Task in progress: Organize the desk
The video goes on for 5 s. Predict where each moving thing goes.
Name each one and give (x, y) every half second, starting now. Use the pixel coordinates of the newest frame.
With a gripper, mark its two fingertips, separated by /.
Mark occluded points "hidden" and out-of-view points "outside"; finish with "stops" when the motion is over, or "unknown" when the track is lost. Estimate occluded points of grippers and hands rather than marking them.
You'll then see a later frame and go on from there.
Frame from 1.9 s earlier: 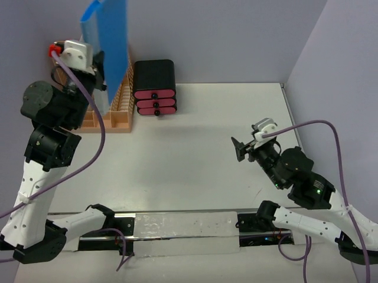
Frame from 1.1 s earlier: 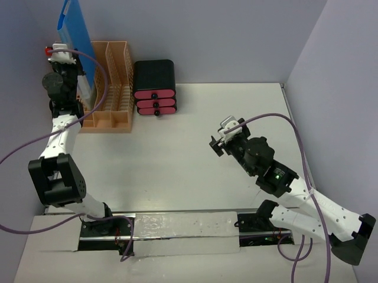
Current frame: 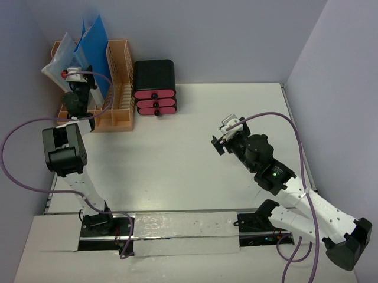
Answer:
blue folder: (94, 59) (93, 60) (92, 59) (93, 60) (98, 63) (95, 62) (90, 61) (89, 61) (87, 55) (84, 50) (89, 60)
robot's left gripper: (89, 65)/(91, 65) (89, 67)/(91, 67) (86, 65)/(88, 65) (89, 66)/(90, 67) (94, 71)/(96, 71) (99, 82)/(101, 82) (96, 83)/(98, 83) (90, 83)/(92, 83) (88, 76)/(90, 77) (84, 71)/(86, 71) (91, 79)/(93, 79)

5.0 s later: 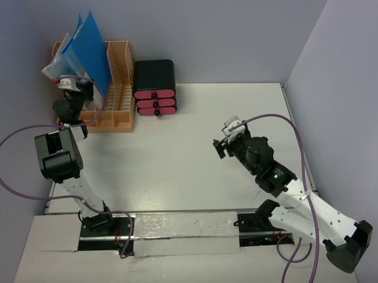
blue folder: (89, 60) (92, 62) (95, 64) (94, 62) (93, 59) (95, 52) (96, 47) (97, 46) (101, 57) (104, 65) (105, 69)
robot's left gripper: (91, 79)/(93, 79) (93, 82)/(95, 82) (96, 86)/(98, 86) (95, 85)/(97, 85) (93, 79)/(95, 79) (100, 72)/(102, 72) (95, 59)/(98, 60) (96, 58)/(98, 59) (100, 72)/(102, 72) (108, 81)/(110, 82) (110, 89)/(112, 90)
robot's right gripper: (214, 139)/(230, 127) (213, 140)/(228, 128) (213, 140)/(228, 128) (214, 140)/(230, 129) (215, 137)/(232, 125) (219, 131)/(237, 120) (220, 132)/(238, 121) (220, 132)/(238, 122) (220, 133)/(238, 122) (220, 136)/(238, 126) (220, 137)/(238, 126)

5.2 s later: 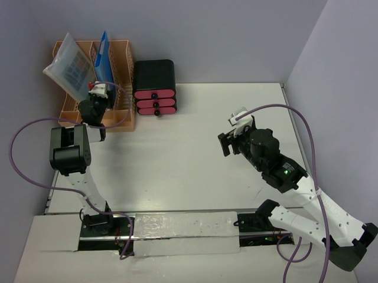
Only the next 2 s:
blue folder: (105, 70) (100, 72) (98, 73) stops
robot's left gripper: (107, 88)/(113, 90) (89, 74)/(110, 77) (95, 115)/(116, 123) (103, 158)/(121, 168) (105, 165)/(121, 176)
robot's right gripper: (220, 137)/(237, 127) (219, 138)/(237, 128) (229, 148)/(248, 145) (233, 156)/(251, 155) (232, 154)/(251, 156)

